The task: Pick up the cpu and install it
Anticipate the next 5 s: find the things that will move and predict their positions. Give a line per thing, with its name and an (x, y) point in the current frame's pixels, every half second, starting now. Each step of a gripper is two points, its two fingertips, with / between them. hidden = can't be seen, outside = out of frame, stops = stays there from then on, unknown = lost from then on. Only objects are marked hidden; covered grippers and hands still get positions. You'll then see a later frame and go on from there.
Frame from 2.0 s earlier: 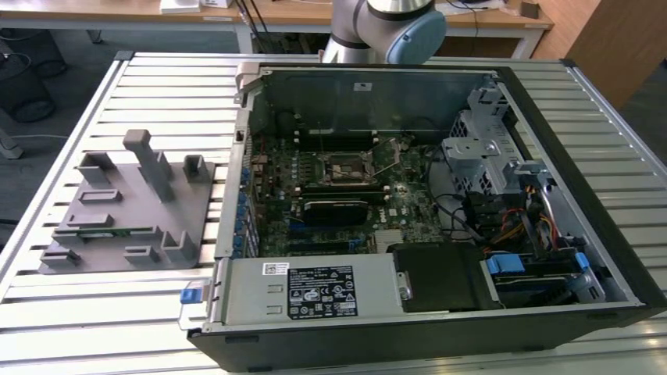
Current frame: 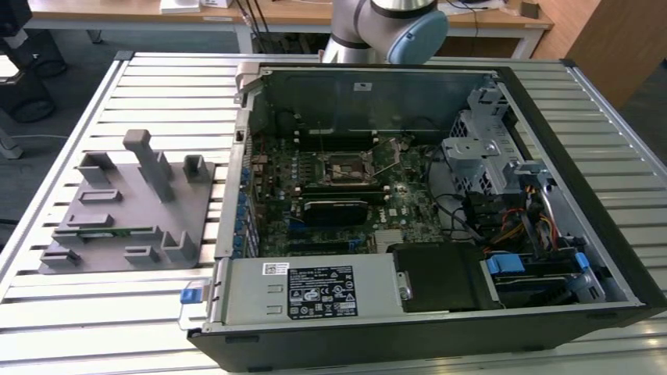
square silver CPU: (2, 69) (9, 69) (16, 70) (21, 70) (27, 71) (33, 71) (39, 71) (46, 71) (52, 71) (59, 71) (66, 71)
gripper: (35, 82)/outside (42, 82)/(0, 84) (49, 82)/(8, 84) (56, 82)/(15, 84) (63, 82)/(22, 84) (69, 82)/(28, 84) (75, 82)/(34, 84) (81, 82)/(40, 84) (87, 82)/(46, 84) (93, 82)/(52, 84) (99, 82)/(58, 84)

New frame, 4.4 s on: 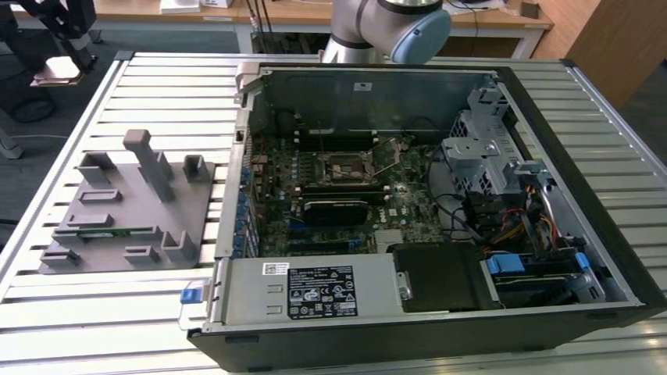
square silver CPU: (57, 71) (64, 71) (71, 71) (79, 71) (90, 71) (102, 71) (111, 71) (123, 71) (137, 71) (155, 73) (174, 75)
gripper: (92, 82)/(51, 84) (97, 82)/(57, 84) (103, 82)/(63, 84) (112, 82)/(72, 84) (123, 82)/(83, 84) (132, 83)/(92, 84) (142, 83)/(102, 84) (154, 83)/(114, 84) (166, 83)/(127, 84) (180, 83)/(141, 84) (199, 84)/(160, 85)

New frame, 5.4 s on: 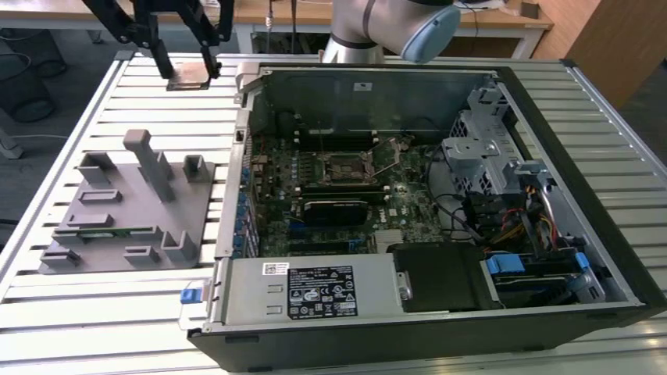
square silver CPU: (189, 76) (206, 78) (224, 80) (244, 80) (267, 82) (288, 84) (311, 85) (331, 86) (349, 87) (363, 87) (368, 88)
gripper: (214, 86)/(175, 87) (231, 90)/(193, 90) (250, 91)/(212, 91) (270, 92)/(233, 92) (289, 94)/(253, 94) (307, 95)/(272, 95) (329, 95)/(295, 96) (347, 96)/(313, 96) (365, 96)/(331, 97) (379, 97)/(345, 97) (383, 97)/(349, 97)

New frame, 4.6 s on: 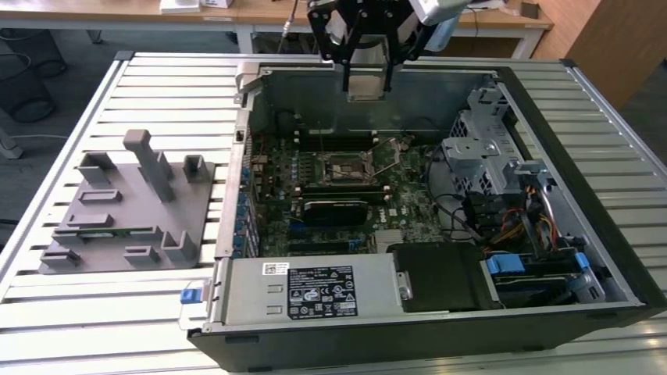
gripper: (380, 97)/(346, 97) (384, 97)/(350, 97) (384, 98)/(350, 98) (384, 100)/(350, 98) (384, 102)/(351, 99) (384, 104)/(351, 99) (384, 107)/(351, 101) (384, 108)/(351, 101) stops

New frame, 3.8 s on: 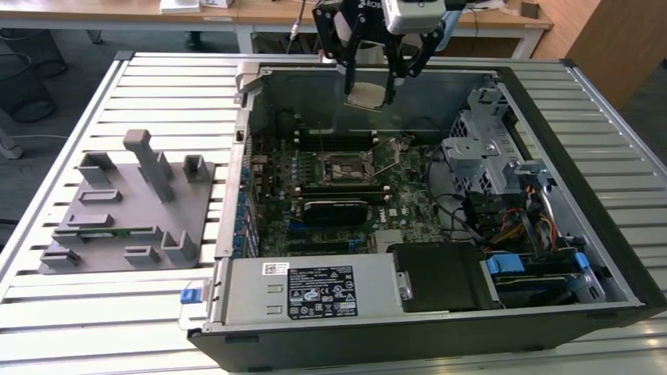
gripper: (384, 108)/(351, 101) (383, 110)/(351, 101) (382, 112)/(351, 101) (381, 113)/(352, 100) (380, 114)/(352, 100) (379, 115)/(352, 100) (378, 116)/(353, 100) (376, 117)/(353, 100) (375, 119)/(354, 101) (373, 121)/(354, 102) (371, 124)/(355, 104)

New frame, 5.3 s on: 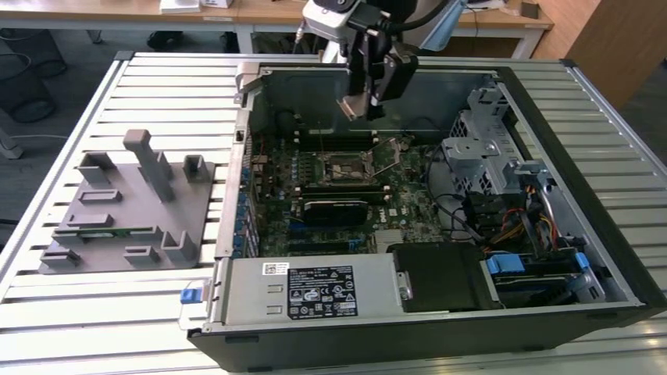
square silver CPU: (355, 105) (355, 107) (354, 108) (354, 109) (353, 111) (353, 114) (354, 117) (354, 121) (354, 125) (354, 128) (354, 131)
gripper: (370, 126)/(355, 106) (368, 127)/(355, 107) (366, 125)/(354, 105) (365, 127)/(354, 107) (364, 130)/(355, 110) (363, 132)/(355, 112) (362, 137)/(355, 116) (361, 141)/(355, 120) (361, 144)/(355, 124) (363, 145)/(357, 125) (362, 149)/(357, 129)

